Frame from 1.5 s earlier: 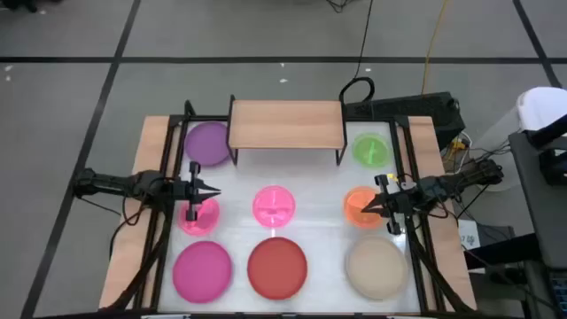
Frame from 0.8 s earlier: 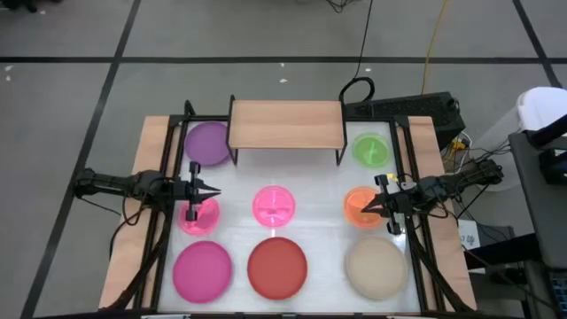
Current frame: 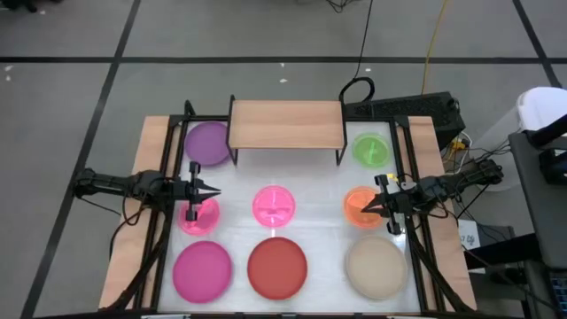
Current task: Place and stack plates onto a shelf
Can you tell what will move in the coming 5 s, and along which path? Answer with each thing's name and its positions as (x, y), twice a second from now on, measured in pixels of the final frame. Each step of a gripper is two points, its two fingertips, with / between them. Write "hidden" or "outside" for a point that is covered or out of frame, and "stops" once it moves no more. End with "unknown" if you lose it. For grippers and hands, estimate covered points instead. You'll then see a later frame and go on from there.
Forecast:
robot's right gripper: (360, 213)/(360, 213) (360, 213)/(360, 213) (360, 213)/(360, 213) (361, 212)/(361, 212) (376, 200)/(376, 200) (365, 194)/(365, 194) (359, 172)/(359, 172) (344, 175)/(344, 175) (331, 188)/(331, 188) (327, 191)/(327, 191) (313, 224)/(313, 224)

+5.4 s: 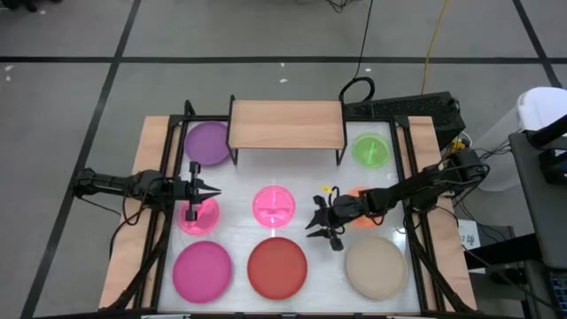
red plate: (277, 268) (277, 268) (275, 270) (272, 272) (270, 271) (269, 271) (269, 271) (269, 271) (273, 260) (277, 249) (277, 214)
robot's right gripper: (305, 235)/(303, 229) (310, 249)/(307, 240) (307, 251)/(305, 243) (296, 249)/(295, 242) (293, 248)/(292, 241) (292, 247)/(292, 241) (286, 245)/(286, 239) (285, 243)/(286, 236) (286, 253)/(287, 246) (286, 248)/(286, 248) (288, 180)/(288, 180)

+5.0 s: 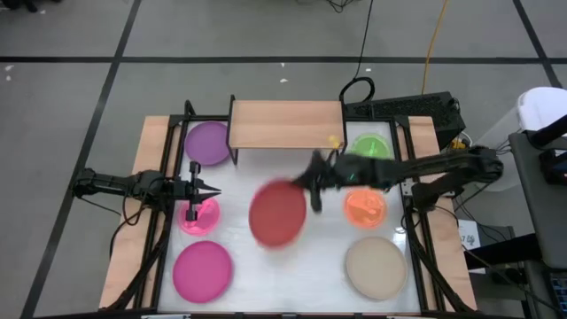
red plate: (277, 214) (290, 119) (305, 121) stops
robot's left gripper: (221, 191)/(221, 193) (221, 191)/(221, 193) (221, 191)/(221, 194) (221, 191)/(221, 194) (221, 191)/(221, 193) (221, 191)/(221, 193) (220, 188)/(220, 190) (212, 181)/(212, 183) (204, 142)/(205, 144) (214, 153)/(218, 159) (209, 157)/(216, 166)
robot's right gripper: (288, 180)/(288, 180) (311, 96)/(311, 96) (322, 104)/(322, 104) (326, 104)/(329, 102) (321, 97)/(325, 91) (377, 179)/(371, 167) (353, 185)/(349, 175) (340, 165)/(340, 155) (345, 149)/(348, 139) (336, 145)/(339, 135) (334, 145)/(338, 135)

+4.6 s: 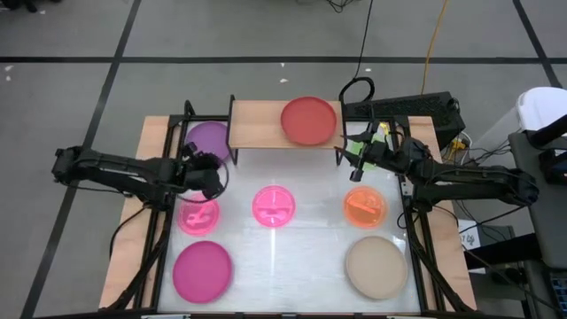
purple plate: (208, 144) (208, 143) (208, 143) (208, 138) (204, 113) (201, 88) (297, 91) (315, 109) (315, 111) (314, 115) (311, 120)
robot's left gripper: (213, 156)/(218, 165) (209, 157)/(215, 166) (211, 157)/(217, 166) (210, 162)/(212, 164) (200, 152)/(201, 152) (219, 111)/(219, 111) (292, 121)/(292, 122) (303, 131)/(303, 133) (303, 130)/(303, 133) (303, 128)/(304, 135) (294, 114)/(297, 125)
robot's right gripper: (335, 145)/(338, 135) (334, 145)/(338, 136) (334, 146)/(337, 136) (334, 146)/(337, 136) (334, 146)/(337, 136) (335, 144)/(339, 134) (351, 138)/(355, 128) (355, 140)/(359, 130) stops

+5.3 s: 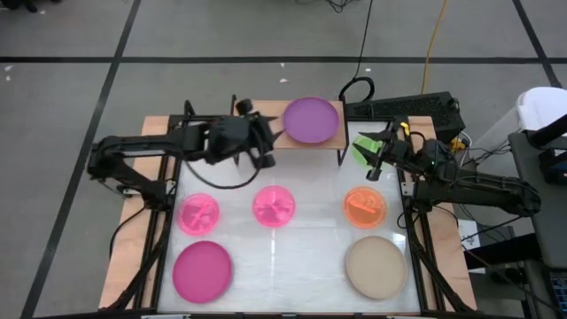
beige plate: (377, 267) (377, 267) (377, 267) (377, 267) (377, 267) (371, 256) (341, 196) (311, 137) (304, 109) (309, 106) (310, 110)
robot's left gripper: (277, 118)/(282, 131) (257, 147)/(262, 158) (253, 148)/(258, 159) (255, 151)/(260, 162) (255, 151)/(260, 162) (255, 151)/(260, 162) (255, 151)/(259, 161) (255, 151)/(259, 161) stops
robot's right gripper: (353, 142)/(358, 132) (346, 152)/(349, 142) (337, 199)/(334, 190) (356, 235)/(352, 228) (361, 242)/(357, 235) (362, 242)/(361, 241) (331, 216)/(331, 216) (332, 104)/(332, 104) (314, 87)/(314, 87) (330, 87)/(331, 86) (326, 97)/(330, 91)

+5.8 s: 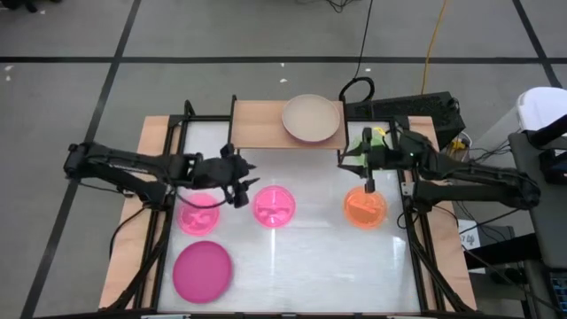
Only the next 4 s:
magenta plate: (202, 271) (202, 271) (202, 271) (205, 274) (208, 277) (259, 234) (297, 145) (305, 102) (312, 113)
robot's left gripper: (256, 167)/(259, 178) (229, 218)/(232, 227) (212, 233)/(213, 243) (222, 240)/(220, 249) (221, 250)/(221, 252) (260, 220)/(260, 221) (277, 109)/(277, 110) (282, 86)/(282, 86) (291, 93)/(292, 94)

